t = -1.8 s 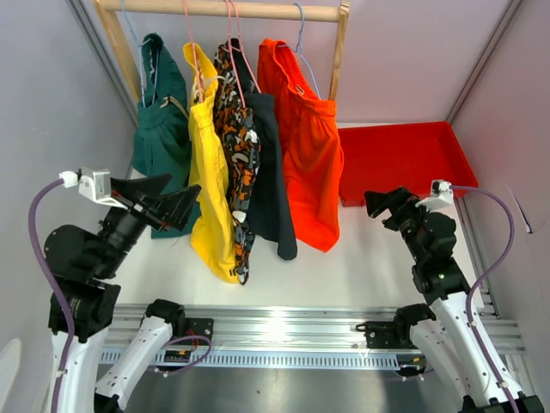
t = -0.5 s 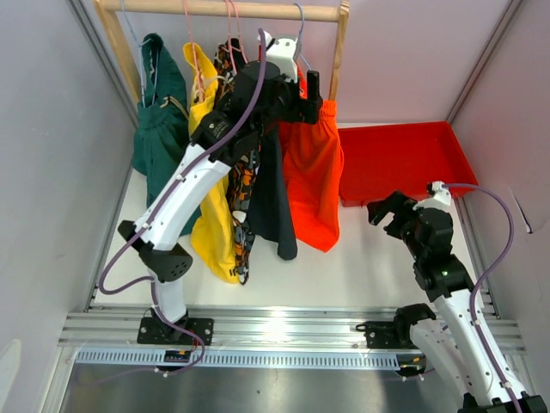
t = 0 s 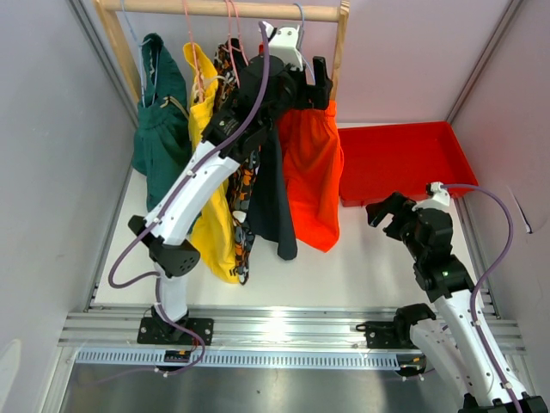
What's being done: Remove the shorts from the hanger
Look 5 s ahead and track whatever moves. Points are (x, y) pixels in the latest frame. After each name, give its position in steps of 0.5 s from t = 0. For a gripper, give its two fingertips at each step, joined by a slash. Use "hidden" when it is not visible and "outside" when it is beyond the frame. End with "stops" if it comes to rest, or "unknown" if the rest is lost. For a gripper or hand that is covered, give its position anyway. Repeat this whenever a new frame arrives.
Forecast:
orange shorts: (305, 148) (305, 148) (304, 142) (300, 139) (293, 139) (289, 142) (281, 152) (283, 173) (297, 201) (341, 165) (377, 135)
blue wire hanger: (300, 59) (300, 59) (307, 54) (304, 51) (296, 51) (288, 55) (282, 62) (277, 88) (274, 129) (253, 186) (241, 222)
robot's left gripper: (297, 80)/(331, 84) (302, 82)/(331, 83) (317, 75)/(321, 74) (315, 78)/(315, 78) (303, 64)/(303, 64) (300, 77)/(300, 77) (286, 82)/(286, 82) (286, 77)/(286, 77) (283, 100)/(283, 100) (233, 195)/(233, 195) (243, 213)/(243, 213)
robot's right gripper: (368, 206)/(393, 216) (367, 206)/(392, 216) (366, 207)/(391, 216) (363, 202)/(388, 209) (305, 168)/(332, 157) (268, 176)/(298, 165) (269, 185)/(269, 185) (267, 243)/(267, 243) (279, 224)/(279, 224) (372, 114)/(372, 114) (439, 16)/(440, 16)

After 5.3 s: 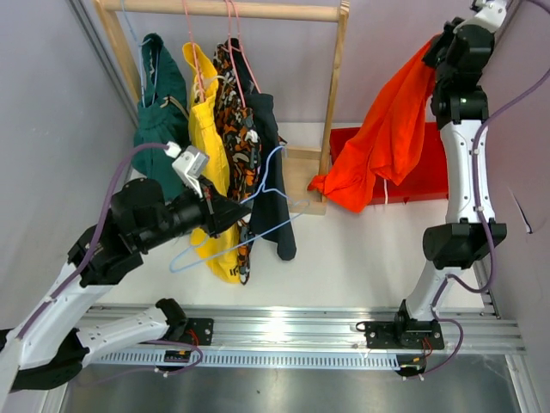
orange shorts: (382, 138) (367, 167) stops
dark grey shorts: (265, 158) (265, 158) (267, 156) (271, 154) (278, 152) (278, 152) (278, 152) (278, 152) (278, 152) (276, 151) (273, 143)
orange camouflage shorts: (237, 157) (237, 157) (239, 156) (243, 156) (249, 156) stops
blue wire hanger: (247, 219) (276, 168) (290, 114) (302, 72) (309, 69) (317, 70) (326, 69) (330, 71) stops
robot's left gripper: (251, 208)/(251, 208) (281, 156)/(281, 156) (297, 89)/(297, 89) (309, 60)/(309, 60) (316, 51)/(316, 51) (306, 66)/(329, 65) (234, 45)/(267, 40) (252, 62)/(275, 58) (254, 61)/(271, 57) (248, 69)/(267, 64) (256, 75)/(275, 70)
robot's right gripper: (437, 39)/(437, 39) (387, 135)/(412, 148) (385, 160)/(410, 173) (358, 181)/(383, 188) (354, 184)/(381, 191) (354, 187)/(380, 193) (347, 194)/(373, 199) (348, 197)/(375, 202) (349, 199)/(377, 204) stops

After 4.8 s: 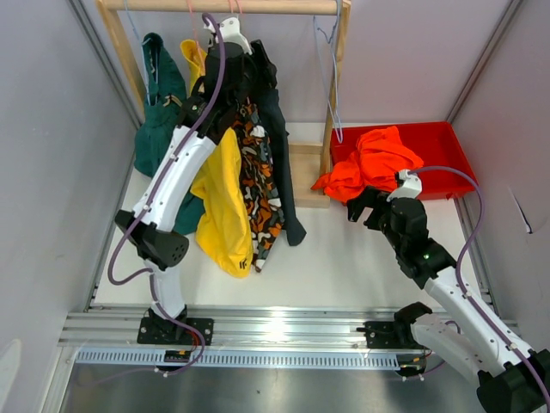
dark grey shorts: (274, 148) (271, 134) (269, 129) (268, 129) (267, 130) (263, 139) (278, 160) (285, 207) (325, 211) (421, 167) (411, 155)
pink wire hanger: (249, 52) (257, 49) (262, 48) (265, 51) (260, 56) (257, 65) (254, 92) (245, 147) (211, 162) (233, 153) (247, 128)
robot's left gripper: (255, 73)/(274, 69) (264, 75)/(264, 75) (269, 72)/(269, 72) (272, 62)/(272, 62) (269, 76)/(269, 76) (264, 82)/(264, 82) (257, 94)/(257, 94) (245, 145)/(245, 145) (204, 165)/(204, 165) (233, 155)/(233, 155) (245, 140)/(245, 140)
robot's right gripper: (349, 201)/(377, 206) (350, 203)/(378, 209) (347, 198)/(375, 202) (298, 179)/(328, 167) (243, 193)/(276, 176) (251, 175)/(251, 175) (262, 260)/(262, 260) (280, 199)/(280, 199) (353, 176)/(353, 176) (465, 78)/(465, 78) (467, 49)/(467, 49)

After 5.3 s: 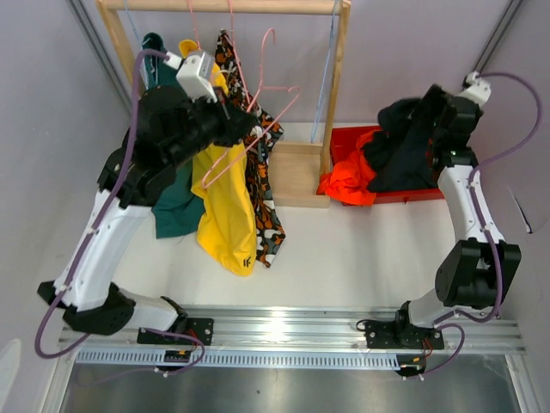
dark grey shorts: (406, 148) (397, 160) stops
orange camouflage shorts: (254, 151) (254, 151) (254, 151) (254, 151) (254, 151) (254, 151) (256, 147) (260, 137) (263, 129) (267, 127) (265, 132)
pink wire hanger: (255, 114) (277, 77) (291, 68) (297, 69) stops
pink wire hanger: (235, 55) (235, 55) (235, 55) (235, 55) (235, 55) (235, 55) (240, 54) (249, 52) (254, 51) (257, 54) (253, 62)
robot's left gripper: (255, 117)/(255, 117) (279, 68)/(279, 68) (296, 67)/(299, 67) (259, 64)/(283, 60) (234, 68)/(259, 63) (236, 76)/(259, 70) (248, 73)/(252, 72) (252, 69)/(252, 69) (255, 59)/(255, 59) (261, 62)/(261, 62) (254, 69)/(254, 69)
robot's right gripper: (420, 105)/(447, 120) (374, 178)/(399, 190) (347, 191)/(374, 197) (341, 198)/(368, 203) (345, 201)/(372, 206) (348, 206)/(376, 212) (349, 208)/(376, 214) (349, 204)/(377, 209) (306, 172)/(335, 161) (242, 173)/(272, 158) (245, 168)/(248, 167)

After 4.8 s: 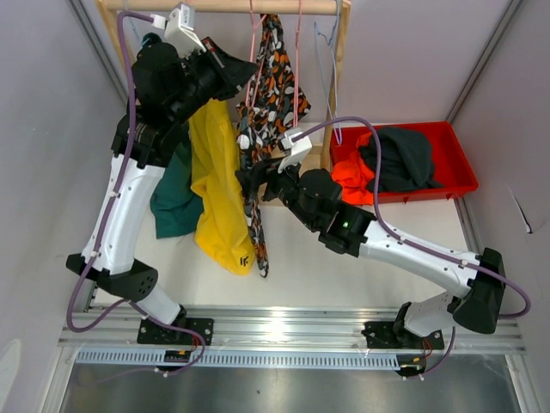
orange camouflage shorts: (267, 128) (261, 145) (267, 179) (281, 203) (304, 229) (331, 228) (390, 185) (443, 131) (444, 121) (447, 157) (447, 157)
pink wire hanger: (255, 59) (247, 71) (230, 103) (220, 122) (238, 81) (259, 58) (262, 67) (268, 69) stops
robot's left gripper: (255, 66)/(255, 66) (250, 71)/(250, 71) (241, 80)/(241, 80) (201, 120)/(201, 120) (235, 66)/(235, 66) (245, 44)/(245, 44) (239, 71)/(267, 62) (224, 78)/(253, 70) (225, 91)/(253, 85) (202, 81)/(234, 76) (188, 66)/(223, 56)
robot's right gripper: (237, 171)/(262, 161) (240, 212)/(240, 212) (253, 242)/(253, 242) (293, 165)/(293, 165) (346, 217)/(346, 217) (369, 209)/(369, 209) (467, 99)/(467, 99) outside (476, 38)/(476, 38) (402, 147)/(425, 163) (405, 153)/(433, 166)

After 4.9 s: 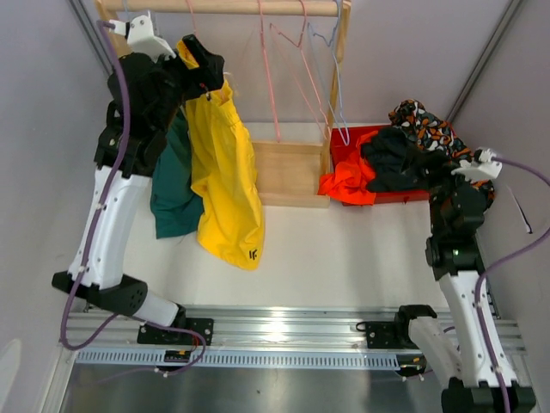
yellow shorts: (224, 163) (224, 163) (224, 155) (221, 141) (218, 141) (223, 159) (232, 189) (253, 210) (323, 225) (399, 177) (390, 151)
pink wire hanger: (202, 52) (203, 52) (210, 52) (201, 48) (199, 51) (191, 76) (198, 99) (189, 134) (187, 155) (190, 155) (191, 153)
robot's left gripper: (185, 68)/(220, 59) (197, 76)/(227, 65) (220, 66)/(220, 66) (209, 44)/(209, 44) (210, 55)/(210, 55) (208, 65)/(208, 65) (210, 87)/(210, 87) (176, 135)/(176, 135) (191, 145)/(191, 145) (195, 142)/(195, 142) (198, 142)/(198, 142)
robot's right gripper: (411, 145)/(438, 159) (393, 179)/(423, 188) (391, 182)/(420, 192) (306, 170)/(334, 151) (197, 183)/(227, 160) (200, 186)/(200, 186) (214, 231)/(214, 231) (239, 172)/(239, 172) (345, 209)/(345, 209) (453, 89)/(453, 89) (426, 31)/(426, 31)

